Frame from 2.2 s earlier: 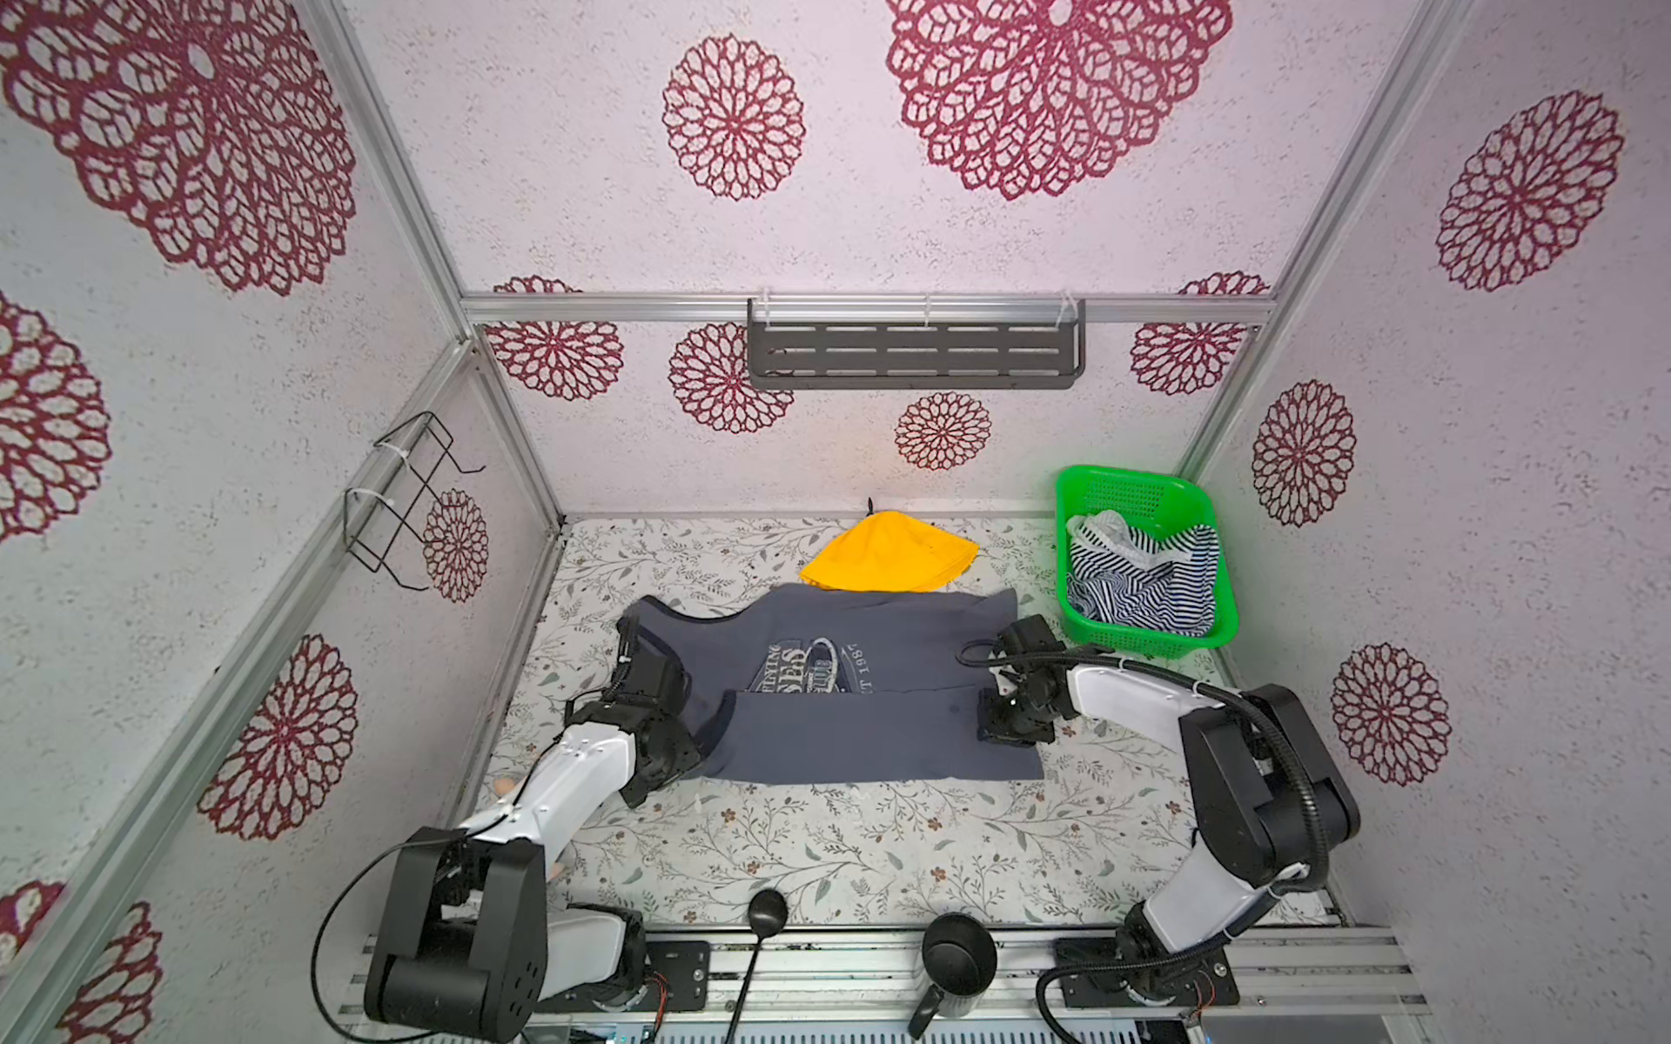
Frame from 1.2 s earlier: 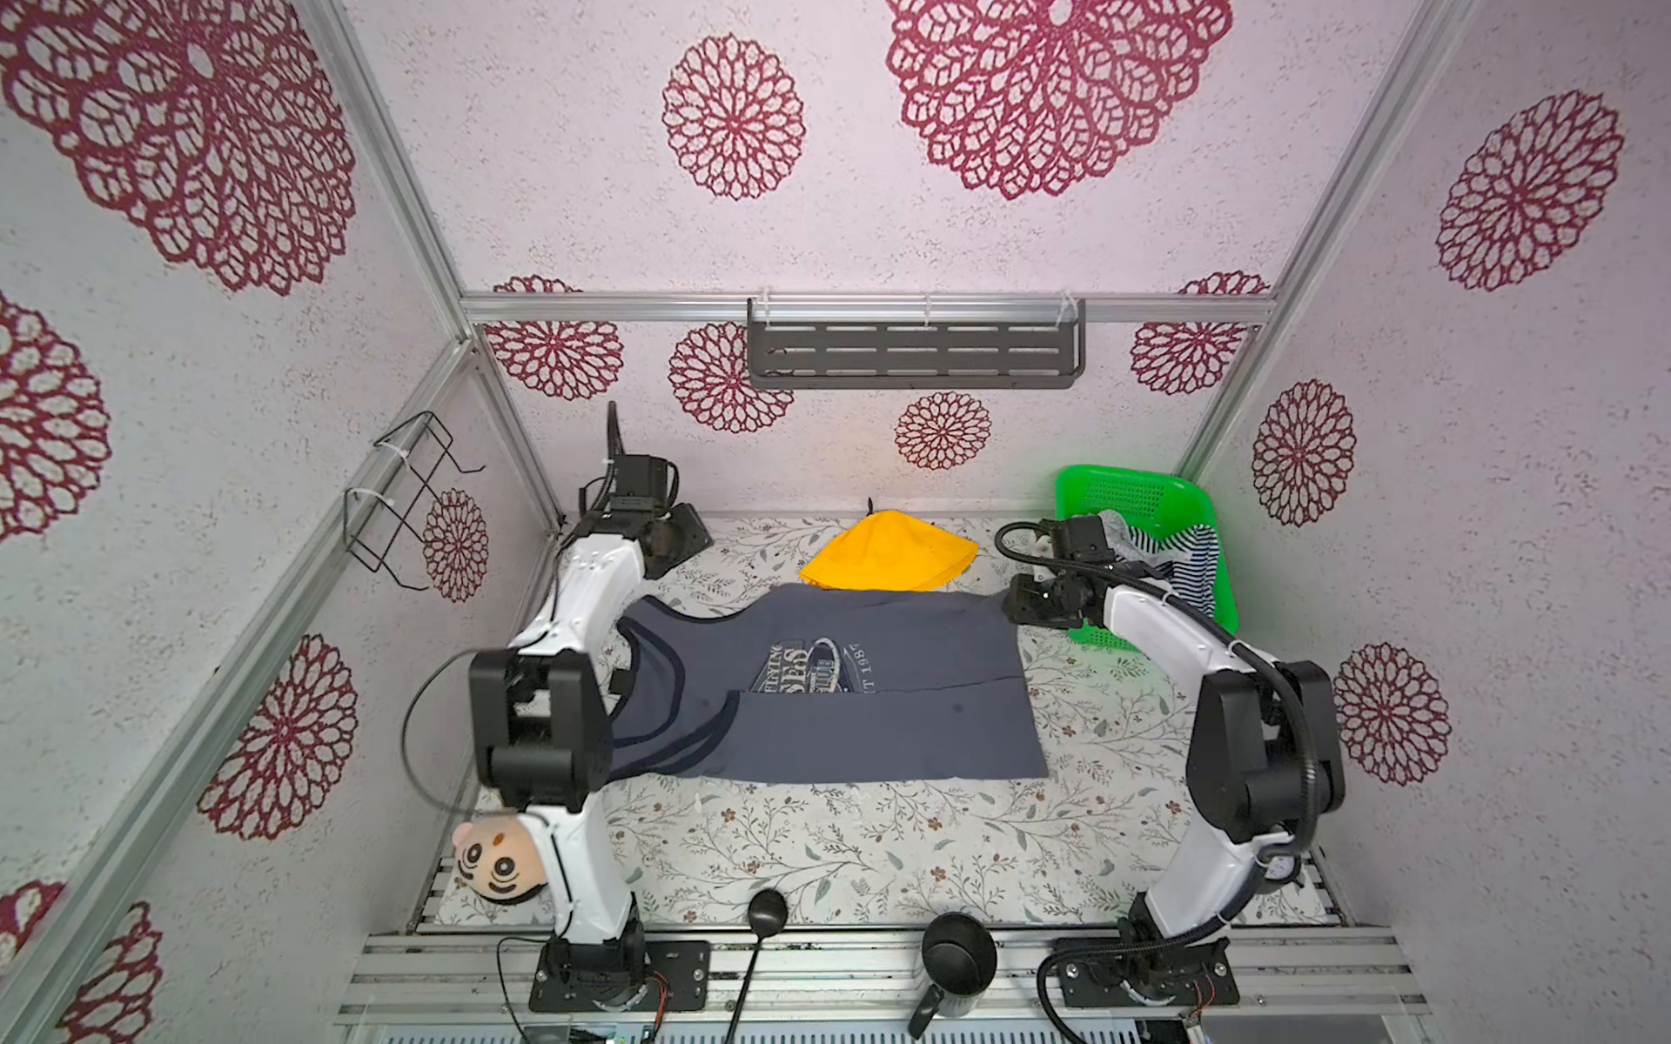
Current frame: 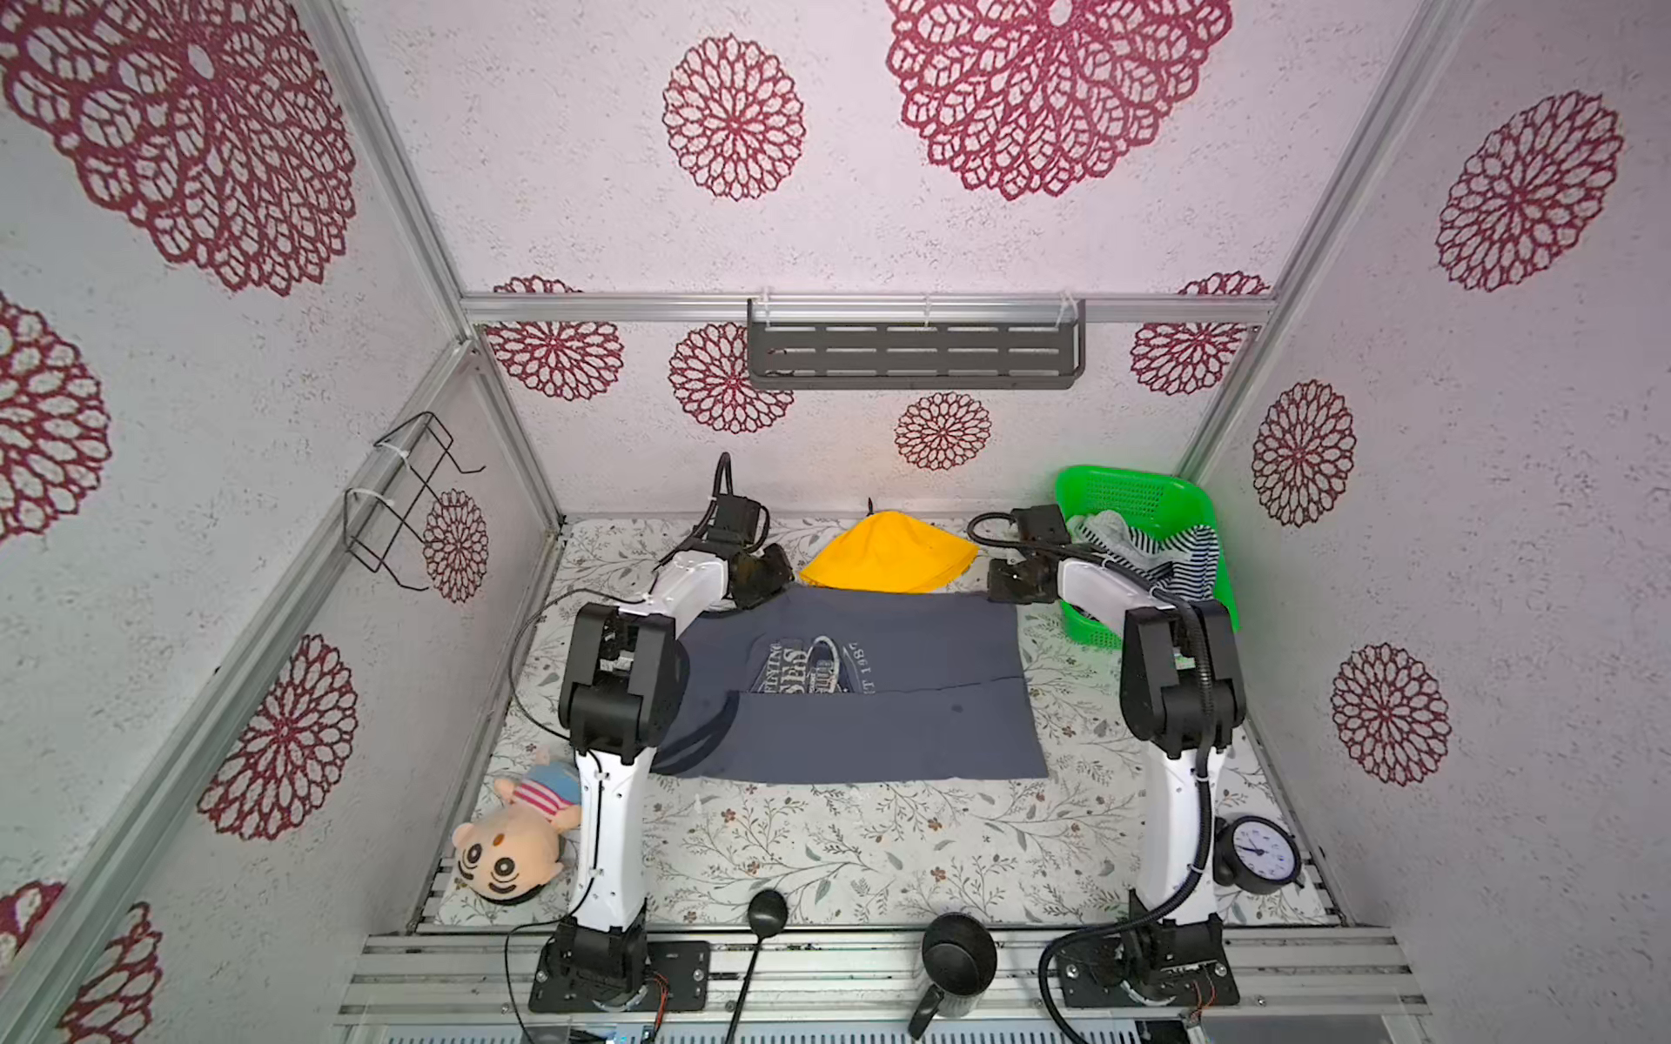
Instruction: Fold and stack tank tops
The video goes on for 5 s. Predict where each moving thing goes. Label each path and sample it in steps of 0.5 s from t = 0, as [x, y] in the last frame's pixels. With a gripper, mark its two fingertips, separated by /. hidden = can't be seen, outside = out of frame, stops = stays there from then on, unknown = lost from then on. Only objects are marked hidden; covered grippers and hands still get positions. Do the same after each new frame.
left gripper: [783, 579]/[789, 587] [783, 596]/[790, 608] [783, 615]/[791, 630] [779, 639]/[790, 649] stops
right gripper: [992, 603]/[990, 592] [1012, 616]/[1009, 601] [1026, 626]/[1023, 608] [1005, 619]/[1002, 604] [1002, 610]/[999, 595] [995, 621]/[992, 608] [995, 619]/[993, 606] [998, 608]/[996, 593] [987, 626]/[984, 614] [986, 607]/[983, 599] [984, 592]/[982, 585]

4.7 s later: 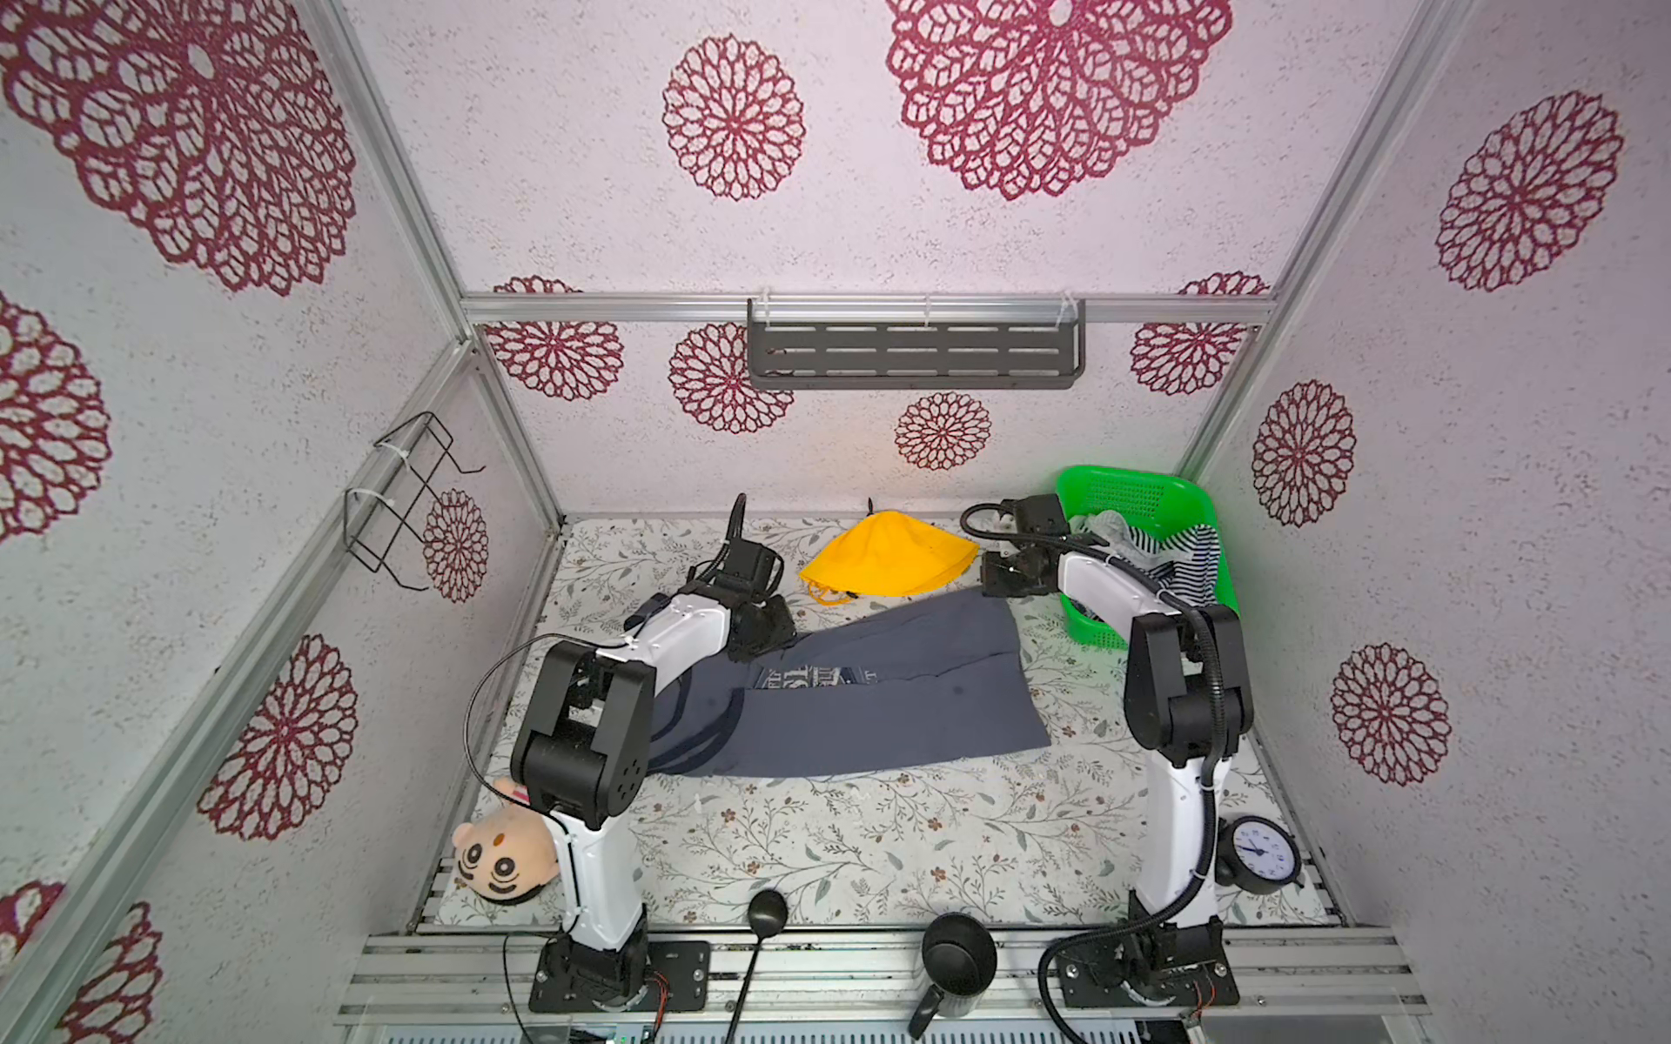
right gripper: [984, 592]/[982, 585] [984, 592]/[982, 585] [988, 596]/[986, 588] [997, 587]/[994, 579] [1003, 617]/[1000, 606] [990, 607]/[987, 594] [982, 605]/[979, 592] [978, 607]/[976, 596] [975, 610]/[972, 600] [987, 629]/[984, 619] [1007, 646]/[1004, 636]

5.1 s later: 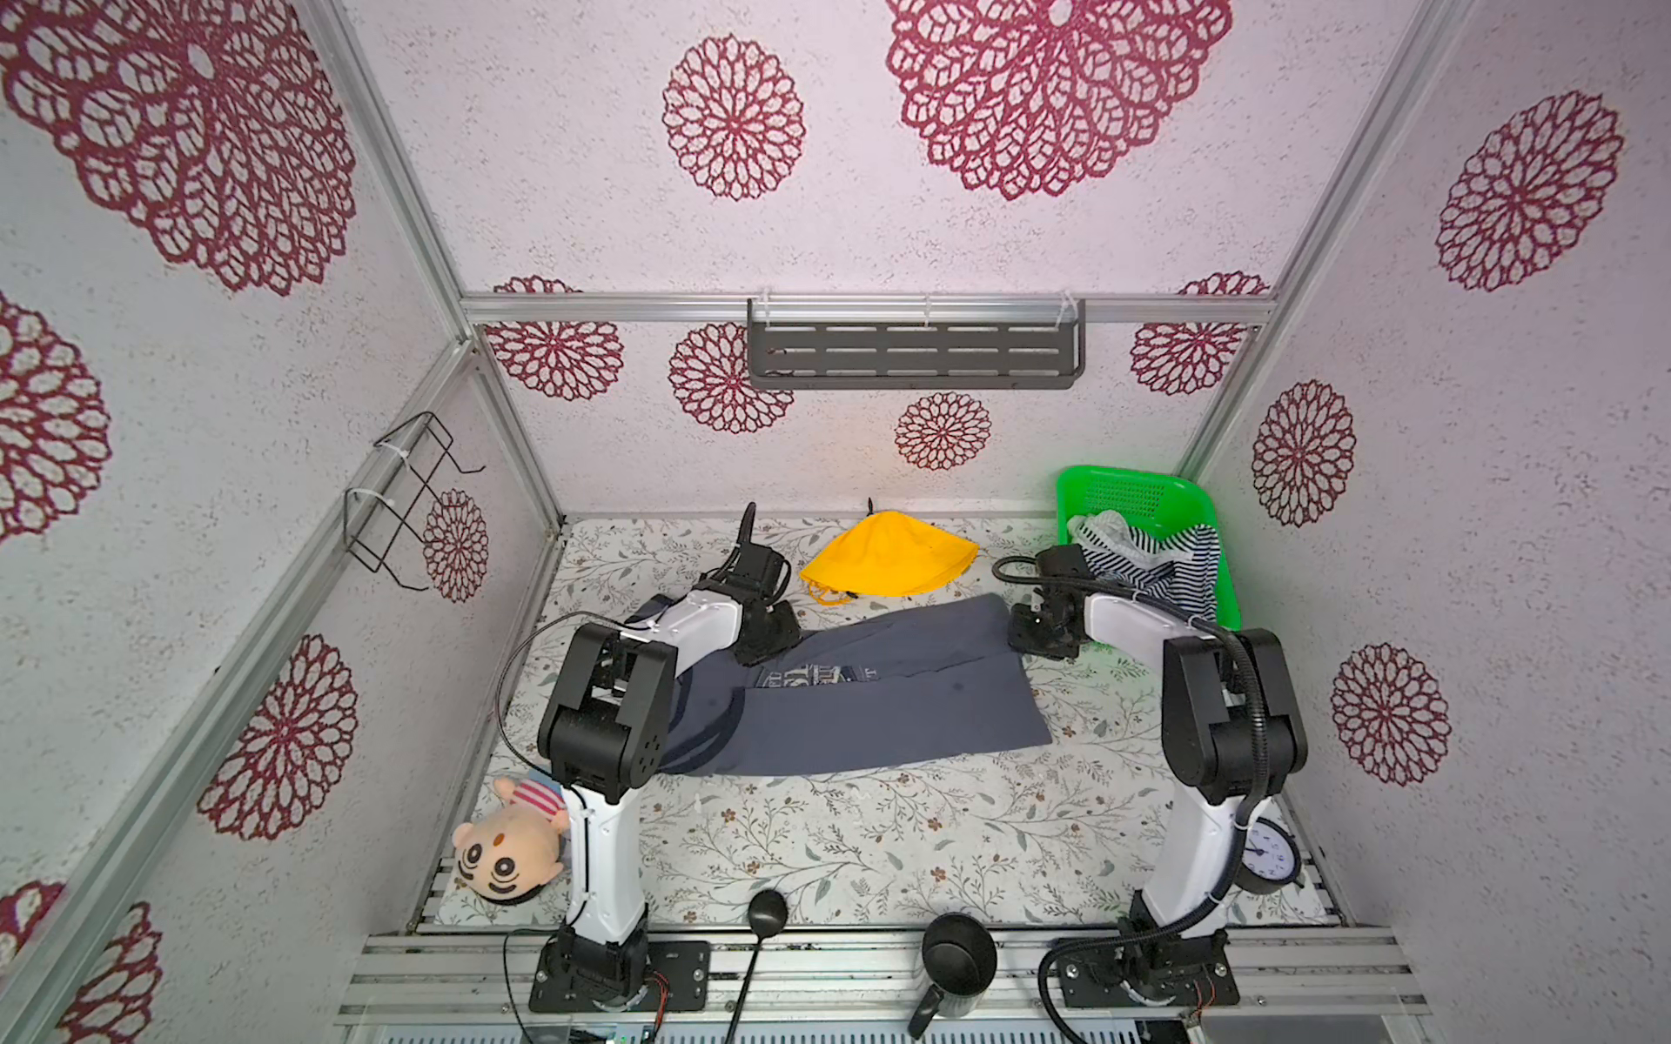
left gripper: [789, 642]/[796, 647] [791, 639]/[799, 645] [791, 639]/[799, 645] [789, 611]/[794, 616] [766, 581]/[771, 586] [768, 605]/[774, 611] [786, 666]/[794, 673] [768, 679]/[778, 686] [768, 673]/[778, 681] [770, 673]/[778, 679] [759, 638]/[766, 643]
right gripper: [1010, 650]/[1008, 639] [1005, 655]/[1003, 645] [1005, 655]/[1003, 647] [1005, 611]/[1003, 603] [996, 575]/[993, 567] [1003, 592]/[1000, 581] [1021, 645]/[1018, 626] [1021, 621]/[1016, 606] [1000, 624]/[997, 611] [997, 624]/[995, 613] [998, 594]/[996, 582]

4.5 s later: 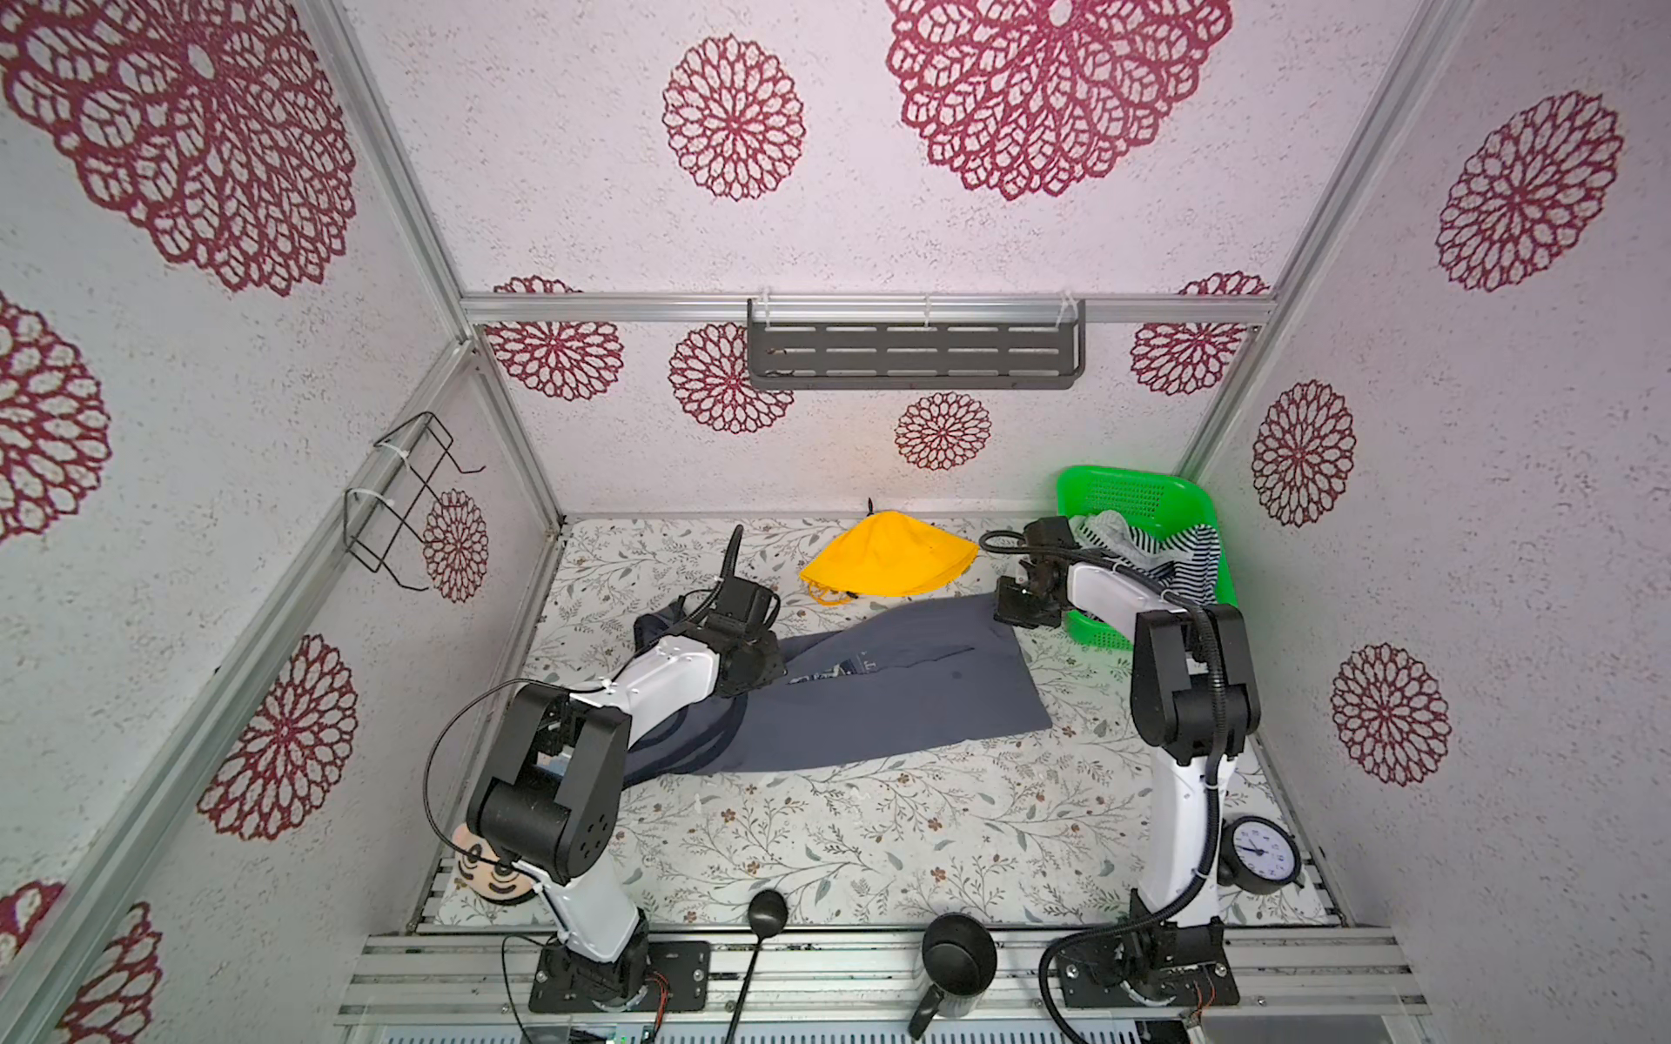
left gripper: [770, 673]/[778, 679] [759, 638]/[766, 643] [748, 603]/[754, 608] [739, 574]/[744, 579] [739, 575]/[744, 580] [739, 577]/[744, 582] [740, 576]/[745, 581] [742, 573]/[747, 579] [743, 573]/[748, 578] [747, 620]/[752, 625] [749, 671]/[755, 677]
right gripper: [997, 624]/[995, 613] [998, 594]/[996, 582] [999, 564]/[997, 550] [993, 549]/[990, 534] [968, 584]/[966, 570] [959, 592]/[957, 580] [959, 577]/[956, 567] [973, 552]/[970, 544] [986, 539]/[983, 531] [1006, 565]/[1003, 557] [1012, 593]/[1010, 582]

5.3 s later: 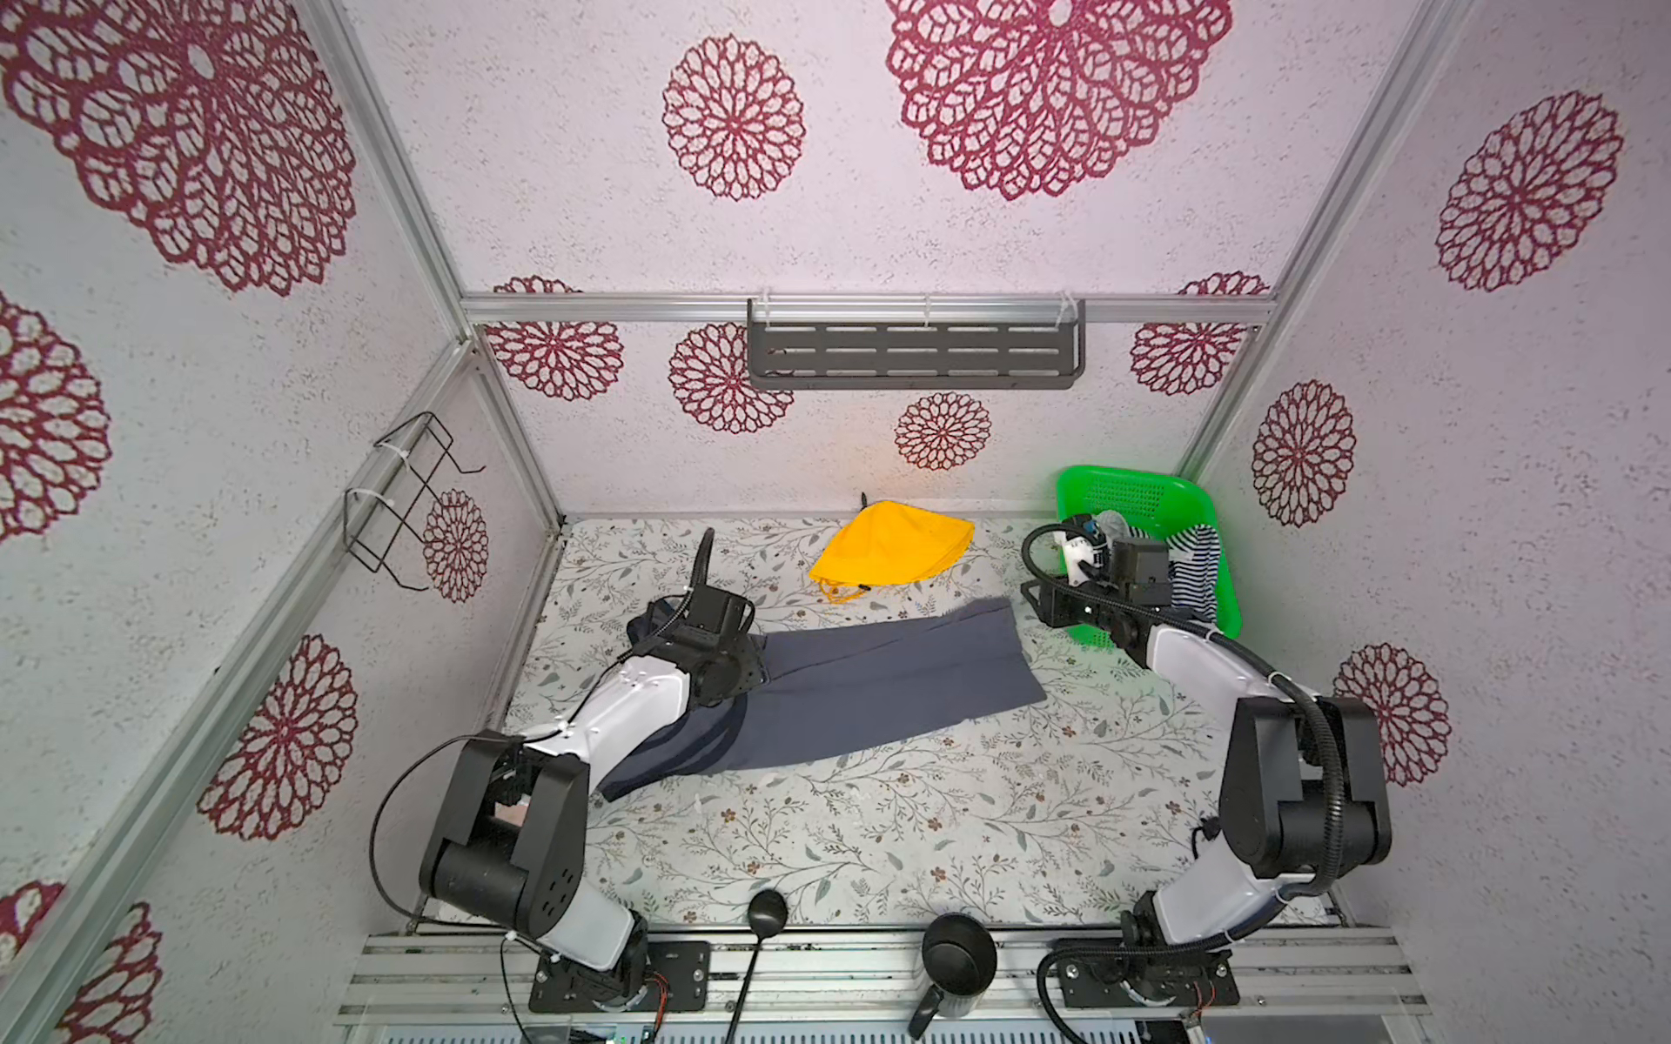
left gripper: [747, 679]/[757, 686] [794, 666]/[804, 673] [770, 694]/[781, 702] [773, 689]/[783, 697] [776, 694]/[786, 702] [776, 681]/[786, 689] [784, 648]/[794, 656] [837, 661]/[847, 669] [832, 676]/[842, 683] [790, 669]/[800, 676] [800, 616]/[808, 621]
right gripper: [1026, 603]/[1023, 582] [963, 645]/[961, 632] [1016, 645]/[1013, 632] [979, 632]/[977, 621] [1018, 650]/[1013, 637] [953, 629]/[950, 616] [953, 674]/[948, 661] [975, 668]/[970, 655] [972, 658]/[968, 646] [952, 669]/[949, 658] [928, 728]/[923, 718]

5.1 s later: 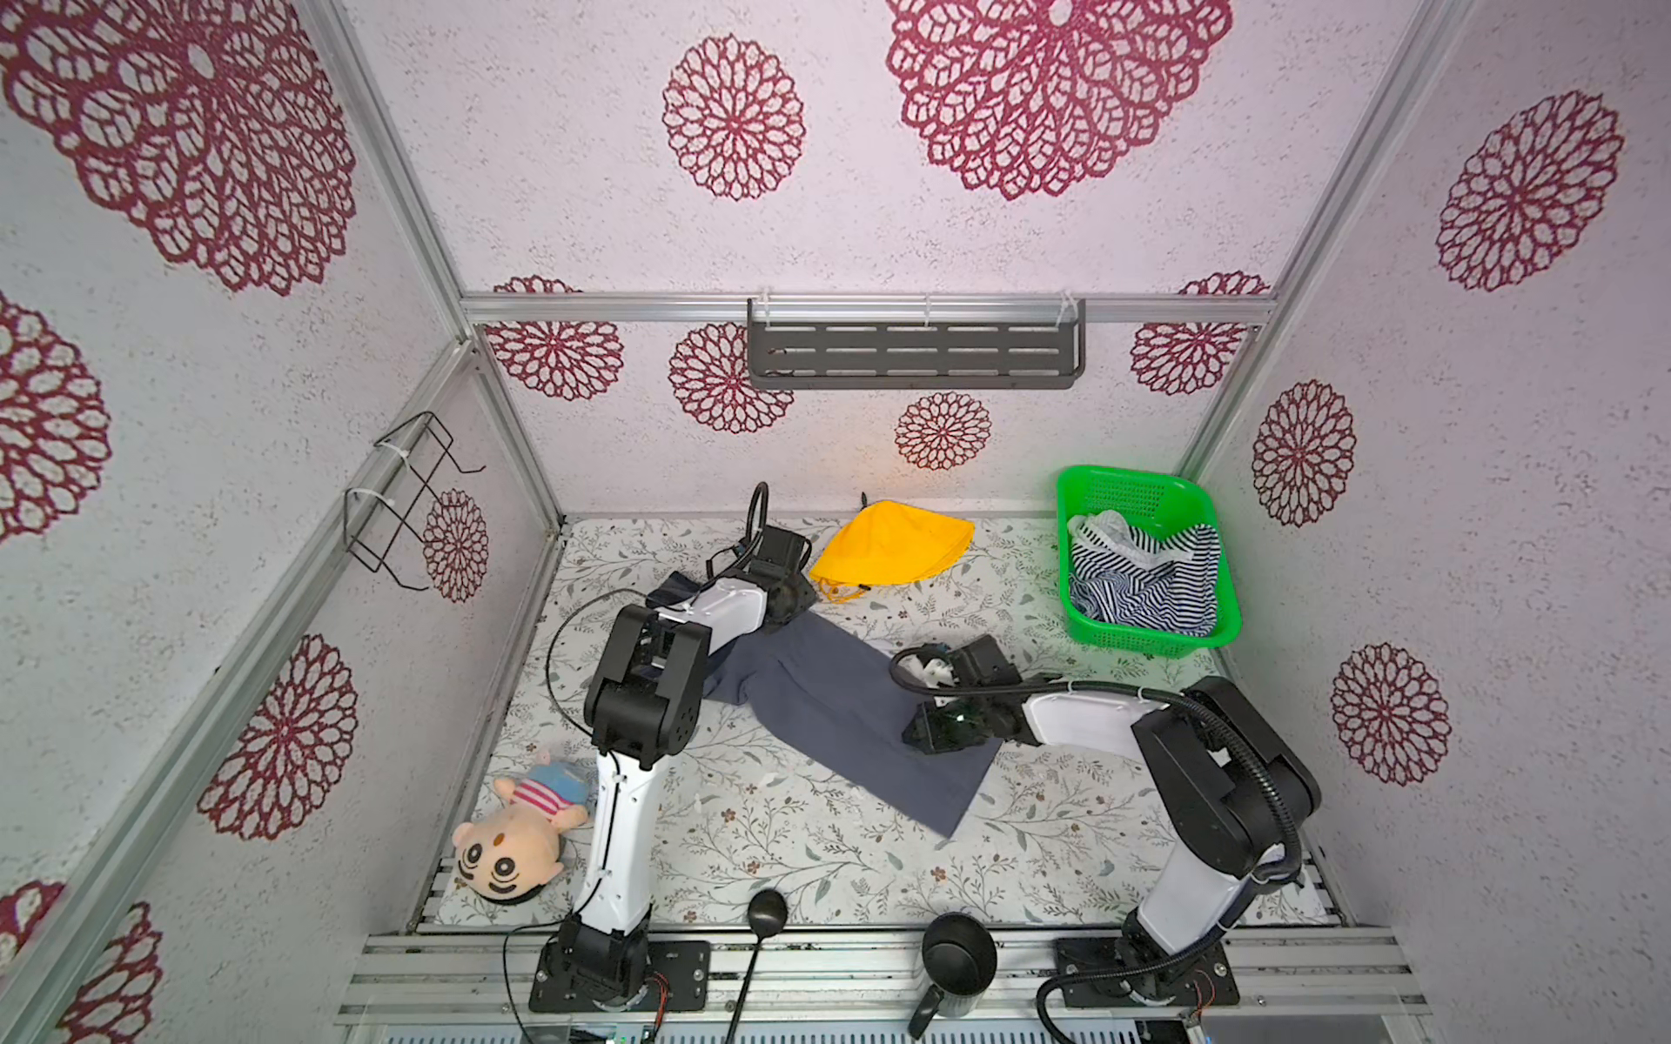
blue-gray tank top: [822, 699] [816, 697] [813, 695] [774, 700] [757, 699] [759, 699] stops
left gripper: [804, 603]/[812, 608] [738, 603]/[748, 612] [701, 616]/[710, 623] [685, 568]/[691, 575] [690, 535]/[695, 543] [710, 534]/[716, 542] [751, 527]/[757, 537] [750, 601]/[758, 619] [740, 714]/[750, 735] [747, 814]/[757, 831] [746, 844]/[755, 856]
right gripper: [909, 744]/[903, 733] [902, 713]/[895, 698] [897, 726]/[891, 714] [829, 756]/[823, 746] [818, 739]/[813, 725] [846, 739]/[840, 723] [857, 743]/[852, 725] [860, 781]/[855, 762] [857, 811]/[852, 794] stops

